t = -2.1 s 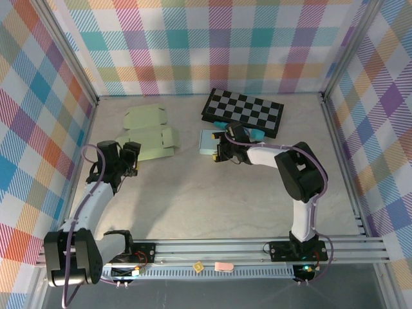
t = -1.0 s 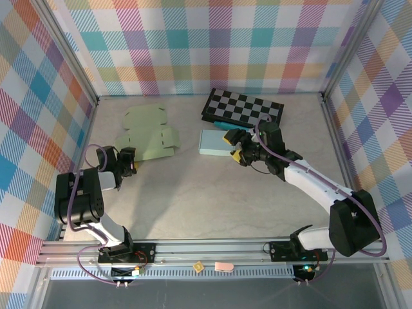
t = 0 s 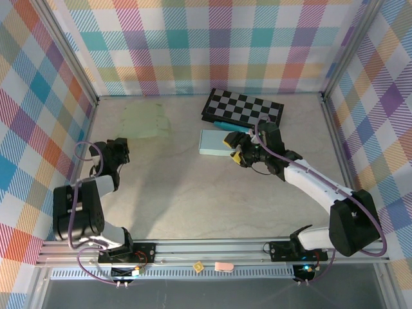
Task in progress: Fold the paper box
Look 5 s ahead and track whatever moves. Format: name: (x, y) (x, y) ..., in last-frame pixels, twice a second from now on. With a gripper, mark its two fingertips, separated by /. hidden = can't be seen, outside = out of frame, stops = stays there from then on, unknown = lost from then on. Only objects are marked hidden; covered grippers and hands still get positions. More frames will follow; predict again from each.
green paper box: (145, 121) (151, 126) (151, 131) (152, 131) (155, 130) (158, 130) (191, 119) (227, 136) (235, 165) (229, 170) (228, 169)
robot's left gripper: (127, 139)/(127, 139) (130, 126)/(130, 126) (135, 133)/(135, 132) (139, 131)/(139, 131) (141, 132)/(141, 132) (142, 131)/(142, 122) (126, 92)/(127, 81) (160, 113)/(165, 106) (178, 143)/(184, 139) (197, 147)/(205, 140) (202, 145)/(209, 136)
robot's right gripper: (223, 142)/(230, 154) (198, 130)/(207, 138) (175, 130)/(184, 140) (162, 130)/(166, 141) (159, 125)/(161, 133) (161, 124)/(161, 124) (184, 99)/(184, 99) (242, 124)/(242, 124) (232, 138)/(232, 138) (230, 141)/(230, 141) (229, 139)/(229, 140)

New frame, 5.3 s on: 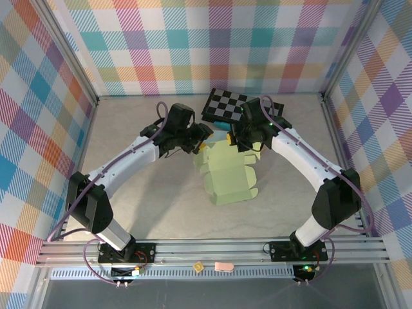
green paper box: (228, 169) (227, 166) (230, 166) (232, 164) (232, 161) (233, 160) (236, 166) (239, 175) (239, 177) stops
robot's left gripper: (205, 144)/(211, 136) (209, 142)/(211, 138) (193, 133)/(197, 127) (193, 161)/(194, 160) (204, 162)/(205, 159) (210, 163)/(212, 158) (206, 170)/(210, 164) (188, 180)/(194, 175) (189, 173)/(194, 169) (191, 174)/(195, 172) (197, 182)/(202, 182)
robot's right gripper: (229, 139)/(229, 139) (230, 138)/(230, 139) (235, 138)/(235, 138) (242, 136)/(242, 136) (243, 135)/(243, 135) (244, 132)/(244, 132) (244, 136)/(244, 136) (241, 146)/(241, 146) (233, 149)/(233, 149) (231, 160)/(231, 161) (231, 160)/(231, 161)

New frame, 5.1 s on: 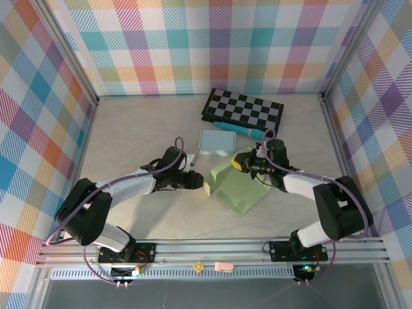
green paper box: (239, 180) (236, 177) (233, 174) (232, 173) (232, 172) (233, 172) (231, 171) (230, 170) (230, 168) stops
robot's left gripper: (198, 183)/(203, 183) (202, 187)/(207, 190) (200, 179)/(206, 181) (198, 175)/(203, 177) (192, 171)/(195, 173) (199, 172)/(202, 174) (204, 170)/(208, 172) (204, 168)/(209, 170) (202, 166)/(208, 167) stops
robot's right gripper: (231, 160)/(231, 160) (232, 158)/(232, 158) (228, 152)/(228, 152) (227, 152)/(227, 152) (226, 151)/(226, 151) (226, 151)/(226, 151) (225, 150)/(225, 150) (223, 150)/(223, 150) stops

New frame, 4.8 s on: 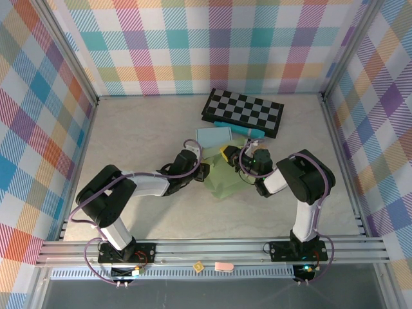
robot's left gripper: (201, 165)/(207, 166) (202, 161)/(209, 162) (203, 159)/(206, 160) (205, 157)/(205, 157) (206, 156)/(206, 156) (201, 159)/(201, 159) (198, 165)/(198, 165) (199, 165)/(199, 165) (198, 165)/(199, 165) (199, 164)/(199, 164) (199, 162)/(199, 162)
robot's right gripper: (221, 149)/(221, 149) (222, 147)/(222, 147) (222, 146)/(222, 146) (221, 147)/(222, 150) (229, 137)/(234, 149) (240, 127)/(249, 137) (235, 135)/(244, 144) (230, 137)/(239, 145) (228, 137)/(233, 144) (241, 138)/(247, 146) (243, 159)/(248, 164)

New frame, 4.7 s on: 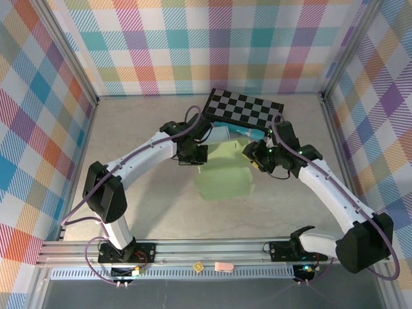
green paper box: (225, 168) (226, 166) (226, 165) (227, 163) (226, 164) (226, 167) (226, 167) (225, 167) (225, 168) (222, 157) (219, 149)
robot's left gripper: (199, 162)/(199, 162) (199, 161)/(199, 161) (199, 160)/(199, 160) (199, 158)/(199, 158) (200, 159)/(200, 159) (198, 161)/(198, 161) (199, 161)/(199, 161) (199, 161)/(199, 161) (199, 161)/(199, 161) (195, 155)/(195, 155) (197, 143)/(197, 143)
robot's right gripper: (244, 154)/(250, 161) (242, 159)/(248, 165) (244, 156)/(250, 161) (245, 150)/(249, 156) (252, 150)/(255, 157) (249, 150)/(250, 156) (244, 149)/(245, 154) (239, 151)/(240, 156) (237, 152)/(238, 156) (262, 117)/(264, 121) (255, 125)/(257, 127)

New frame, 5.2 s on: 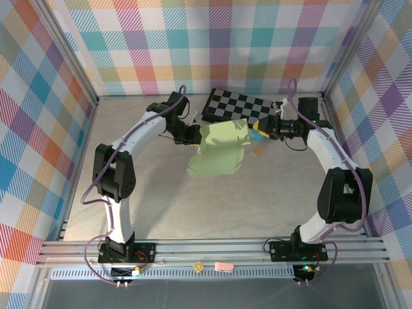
robot's right gripper: (254, 127)/(256, 129) (251, 130)/(253, 133) (246, 129)/(248, 131) (248, 127)/(250, 129) (240, 128)/(243, 129) (234, 130)/(239, 130) (230, 135)/(236, 133) (235, 135)/(235, 135) (234, 133)/(238, 132) (238, 131)/(239, 131) (239, 128)/(241, 127)

